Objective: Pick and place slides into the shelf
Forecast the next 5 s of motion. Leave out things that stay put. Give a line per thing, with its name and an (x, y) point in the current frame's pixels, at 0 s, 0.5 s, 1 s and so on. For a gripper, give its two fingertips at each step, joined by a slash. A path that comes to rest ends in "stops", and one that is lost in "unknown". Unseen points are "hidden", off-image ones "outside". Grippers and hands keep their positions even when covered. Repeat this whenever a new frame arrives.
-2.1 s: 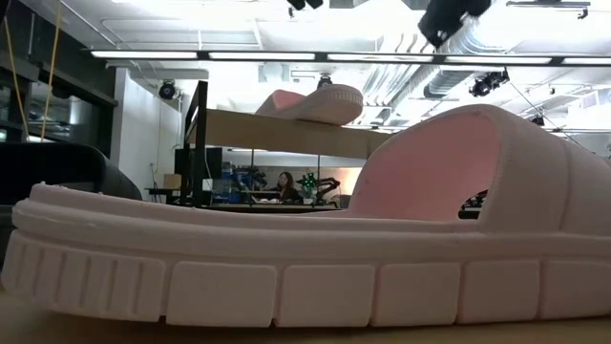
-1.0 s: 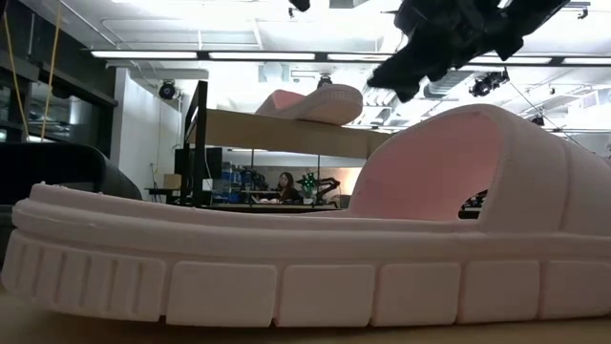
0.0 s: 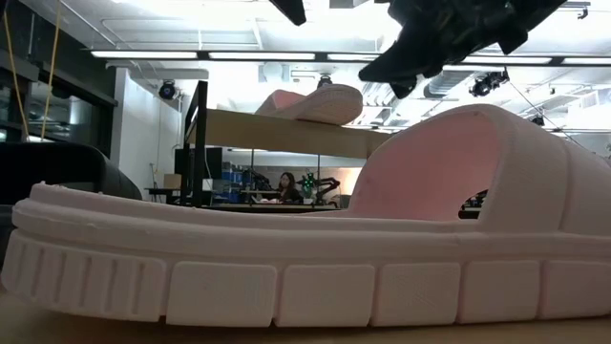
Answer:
robot's left gripper: (302, 12)/(303, 12) (305, 11)/(305, 11) (305, 11)/(306, 11) (305, 11)/(305, 11) (305, 11)/(305, 11) (305, 11)/(305, 11) (305, 11)/(306, 11) (305, 12)/(306, 12) (310, 11)/(311, 11) (308, 16)/(309, 15) outside
robot's right gripper: (359, 79)/(359, 79) (348, 103)/(348, 103) (337, 102)/(337, 102) (337, 104)/(337, 104) (333, 89)/(333, 89) (331, 94)/(331, 94) (330, 97)/(330, 97) (339, 76)/(339, 76) (398, 75)/(398, 75) (415, 73)/(415, 73) (443, 40)/(443, 40)

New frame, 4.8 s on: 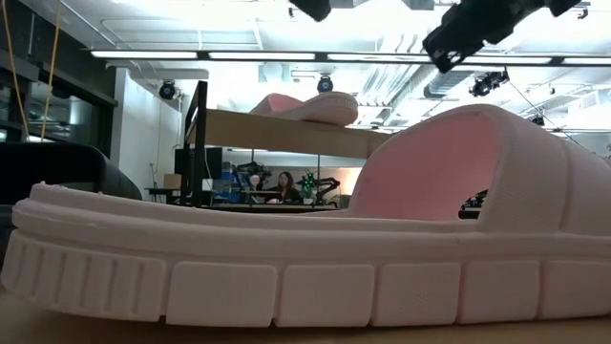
pink slide sandal: (336, 233) (336, 233) (336, 233) (336, 233) (336, 233) (336, 233) (336, 233) (347, 236) (391, 247) (395, 246) (407, 234)
robot's left gripper: (327, 2)/(327, 1) outside (345, 37)/(344, 36) (383, 19)/(379, 8) (407, 60)/(406, 70) (429, 57)/(432, 66) (437, 82)/(444, 93) (453, 115)/(463, 138) (487, 90)/(508, 109) (474, 133)/(496, 159) (479, 134)/(490, 146)
robot's right gripper: (435, 44)/(435, 44) (445, 44)/(445, 44) (447, 46)/(447, 46) (448, 47)/(448, 47) (450, 50)/(450, 50) stops

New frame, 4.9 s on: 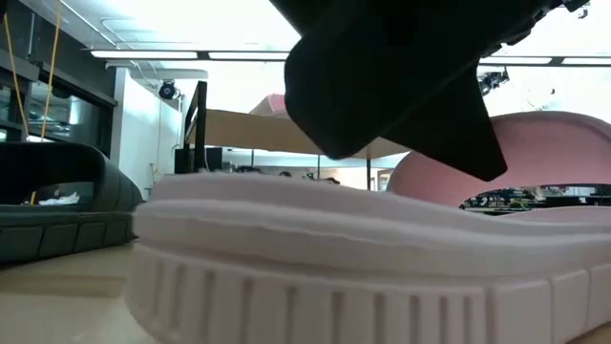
pink slide sandal: (409, 243) (401, 201) (405, 122) (379, 64) (356, 18) (336, 2) (334, 8) (330, 6) (325, 1) (322, 1) (319, 2)
robot's left gripper: (474, 130)/(491, 148) (478, 133)/(481, 136) (451, 107)/(451, 108) (403, 37)/(403, 37) outside outside (334, 7)/(334, 7) outside outside outside outside
robot's right gripper: (452, 52)/(452, 52) (452, 52)/(452, 52) (450, 54)/(450, 54) (442, 72)/(442, 72) (439, 80)/(439, 80) (440, 80)/(440, 80) (444, 85)/(444, 85) (442, 83)/(442, 83) (445, 26)/(445, 26) (410, 14)/(402, 12) outside

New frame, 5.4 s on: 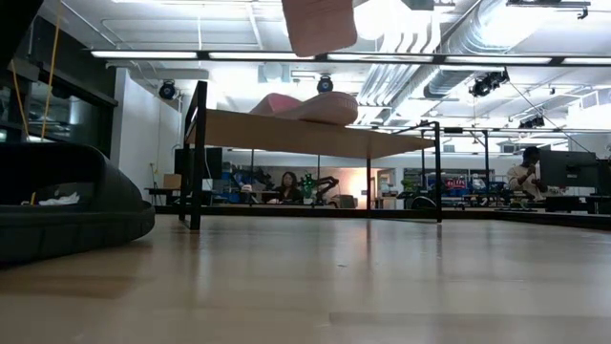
pink slide sandal: (317, 5) (316, 7) (318, 7) (322, 4) (325, 3) (327, 4) (320, 6) (305, 11) (290, 13) (273, 9) (259, 17)

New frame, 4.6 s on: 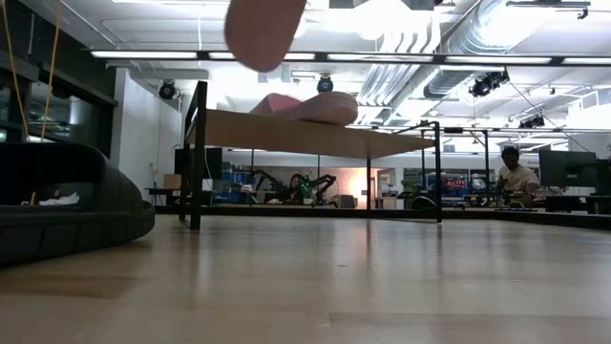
pink slide sandal: (269, 8) (256, 19) (244, 32) (241, 50) (243, 57) (242, 65) (242, 69) (246, 71) (245, 76) (242, 83) (244, 88)
robot's right gripper: outside outside outside (265, 17)/(264, 16) (267, 30)/(266, 29) (271, 49)/(269, 48) (264, 39)/(263, 38) (267, 38)/(266, 37) (264, 50)/(263, 49) (261, 67)/(260, 66) (265, 76)/(258, 76)

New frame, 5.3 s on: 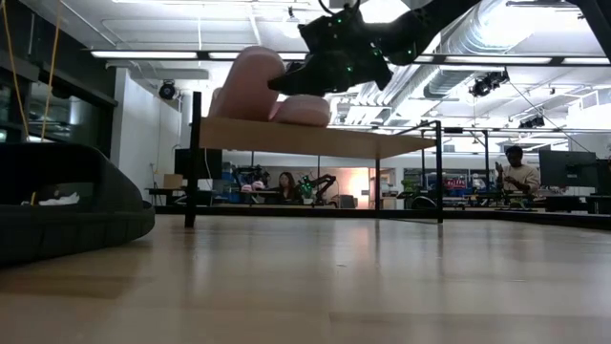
pink slide sandal: (245, 92) (245, 85) (254, 87) (266, 92) (269, 94) (266, 96) (267, 100) (267, 103) stops
pink slide sandal: (293, 114) (299, 112) (303, 112) (313, 113) stops
wooden shelf with black metal frame: (311, 156) (316, 155) (319, 155) (327, 155) stops
robot's right gripper: (270, 85)/(261, 87) (273, 68)/(259, 75) (291, 84)/(277, 93) (308, 92)/(293, 104) (303, 93)/(288, 103) (297, 95)/(284, 102) (299, 107)/(285, 110) (303, 108)/(286, 109) (316, 81)/(298, 87) (295, 73)/(285, 75) (281, 60)/(279, 63)

